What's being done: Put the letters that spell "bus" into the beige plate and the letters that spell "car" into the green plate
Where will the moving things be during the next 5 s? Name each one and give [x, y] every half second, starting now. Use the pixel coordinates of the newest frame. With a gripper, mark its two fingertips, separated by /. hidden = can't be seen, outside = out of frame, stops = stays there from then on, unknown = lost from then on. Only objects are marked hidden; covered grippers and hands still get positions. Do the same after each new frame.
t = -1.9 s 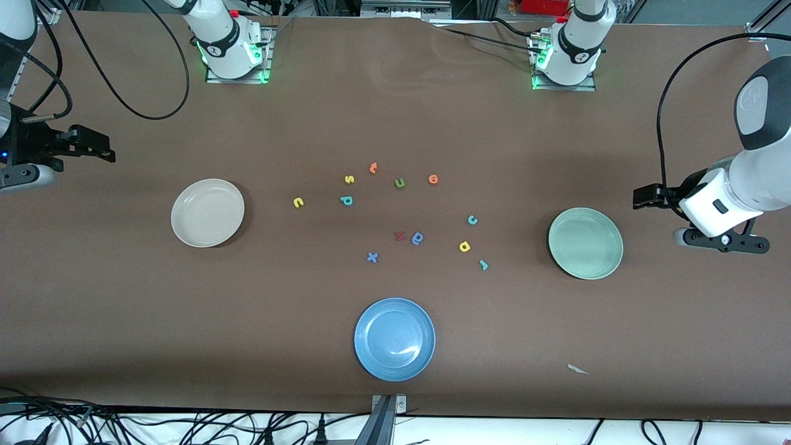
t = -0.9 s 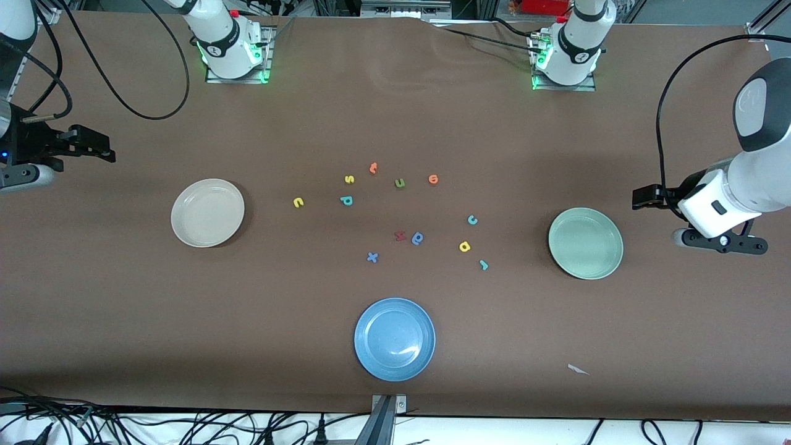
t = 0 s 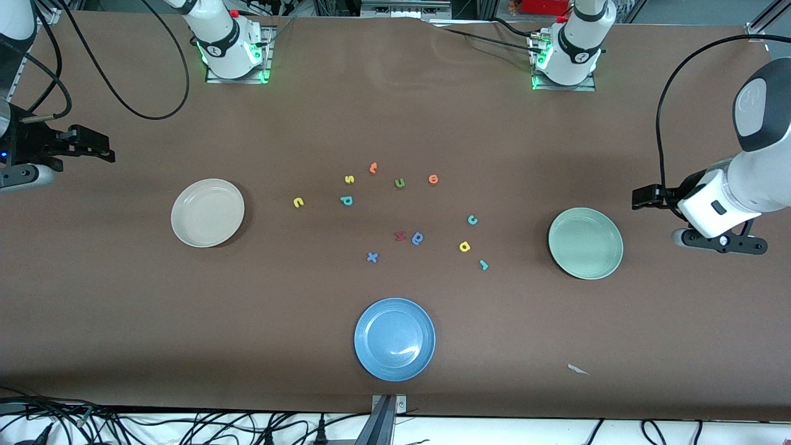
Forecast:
robot's left gripper: [635, 204]/[680, 210] [625, 207]/[670, 213] [624, 213]/[668, 219] [623, 214]/[667, 220] [614, 215]/[657, 219] [553, 221]/[592, 218] [507, 222]/[542, 214] [476, 221]/[507, 212] [463, 220]/[491, 211] [462, 219]/[485, 211] [463, 218]/[483, 212]
robot's right gripper: [64, 166]/[112, 158] [65, 166]/[112, 158] [65, 166]/[112, 158] [56, 166]/[104, 158] [62, 162]/[110, 154] [72, 164]/[118, 155] [117, 187]/[161, 179] [174, 200]/[214, 195] [229, 202]/[266, 195] [256, 203]/[289, 196] [270, 202]/[301, 195]

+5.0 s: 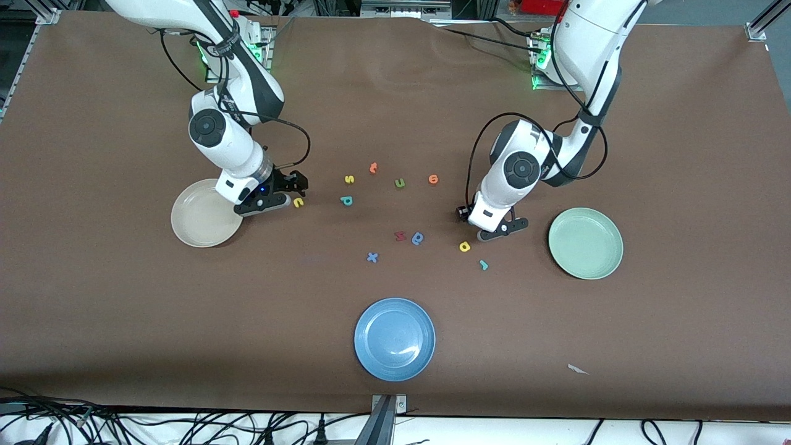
yellow letter u: [298, 203] [298, 203] hidden hidden hidden hidden hidden hidden hidden [190, 217] [188, 217]
robot's left gripper: [463, 218]/[483, 212] [462, 221]/[482, 215] [462, 223]/[482, 217] [466, 222]/[478, 218] [467, 222]/[476, 219] [476, 222]/[485, 219] [527, 227]/[537, 224] [571, 231]/[581, 229] [560, 232]/[580, 229] [548, 253]/[580, 241] [501, 263]/[529, 246]
robot's right gripper: [271, 202]/[302, 195] [280, 209]/[310, 201] [284, 209]/[313, 198] [289, 207]/[316, 196] [290, 207]/[313, 197] [293, 207]/[309, 201] [297, 206]/[306, 202] [282, 206]/[291, 203] [223, 213]/[232, 209] [188, 216]/[208, 206] [213, 214]/[237, 204]

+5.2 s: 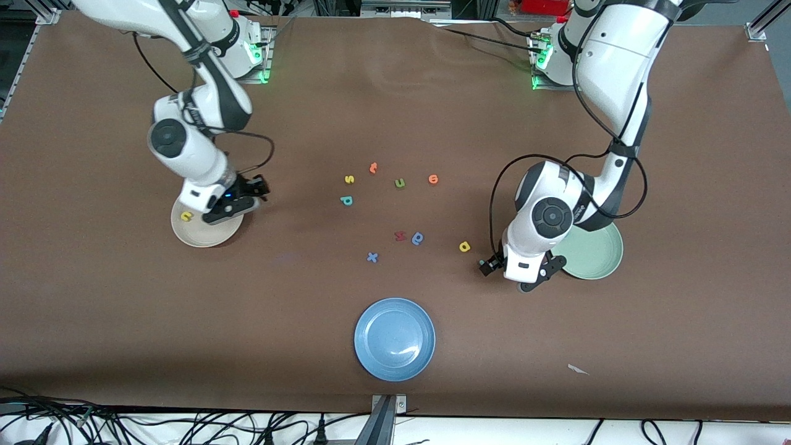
robot's left gripper: [487, 269]/[513, 250] [476, 273]/[498, 254] [473, 268]/[489, 255] [475, 267]/[487, 257] [479, 264]/[482, 262] [486, 269]/[489, 267] [540, 238]/[544, 236] [578, 218]/[582, 217] [582, 212]/[585, 211] [571, 218]/[595, 213] [526, 239]/[558, 224]
robot's right gripper: [239, 208]/[263, 200] [295, 198]/[321, 193] [329, 201]/[354, 197] [334, 201]/[359, 196] [335, 201]/[358, 197] [340, 202]/[355, 199] [342, 201]/[353, 199] [311, 210]/[323, 208] [235, 217]/[247, 213] [199, 213]/[219, 205] [223, 209]/[251, 199]

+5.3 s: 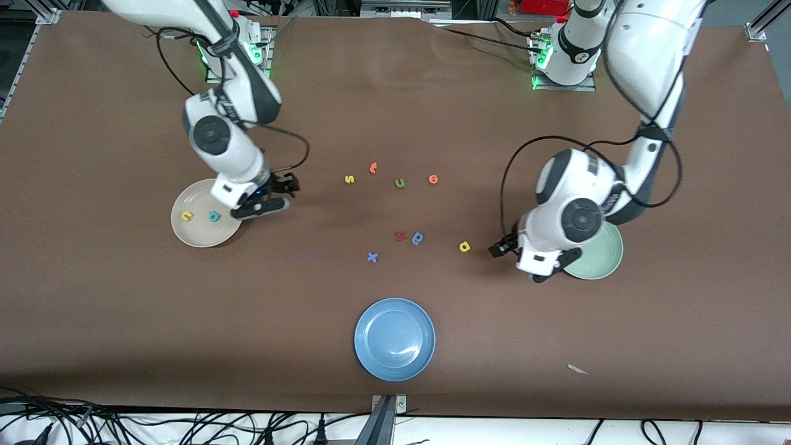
yellow letter a: [465, 246] hidden hidden hidden hidden hidden hidden hidden hidden hidden [582, 250]
robot's left gripper: [494, 248]/[522, 230] [461, 254]/[484, 236] [453, 251]/[473, 234] [454, 251]/[466, 241] [457, 250]/[464, 243] [467, 255]/[474, 249] [516, 245]/[525, 240] [577, 239]/[586, 235] [580, 242]/[589, 238] [580, 248]/[590, 244] [586, 262]/[617, 251]
robot's right gripper: [263, 201]/[292, 195] [319, 186]/[347, 184] [340, 175]/[366, 175] [336, 178]/[363, 177] [338, 179]/[360, 177] [342, 179]/[359, 178] stops

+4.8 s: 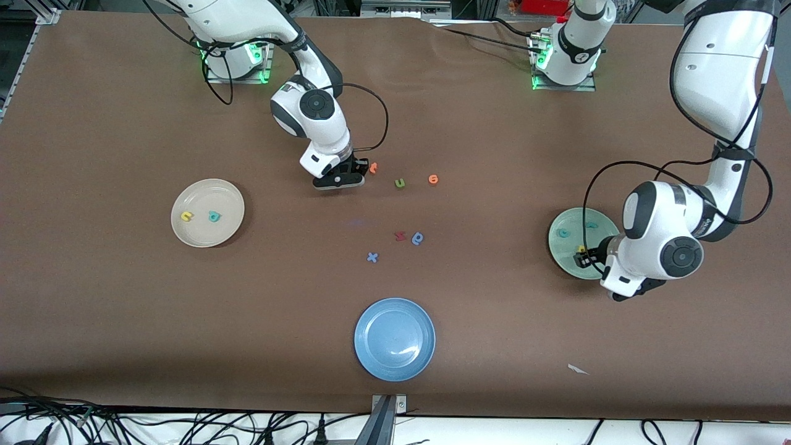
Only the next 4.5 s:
robot's left gripper: [579, 256]/[602, 247] [601, 254]/[638, 243] [612, 226]/[658, 221] [614, 213]/[660, 209] [613, 212]/[658, 206] [605, 206]/[650, 200] [605, 198]/[650, 190] [616, 200]/[660, 189] [624, 209]/[668, 197] [618, 207]/[663, 196]
robot's right gripper: [343, 183]/[355, 182] [345, 183]/[354, 182] [332, 190]/[341, 189] [278, 199]/[288, 197] [209, 206]/[219, 202] [192, 206]/[224, 196] [160, 214]/[199, 206] [123, 186]/[169, 182] [102, 171]/[149, 169] [96, 159]/[144, 157]

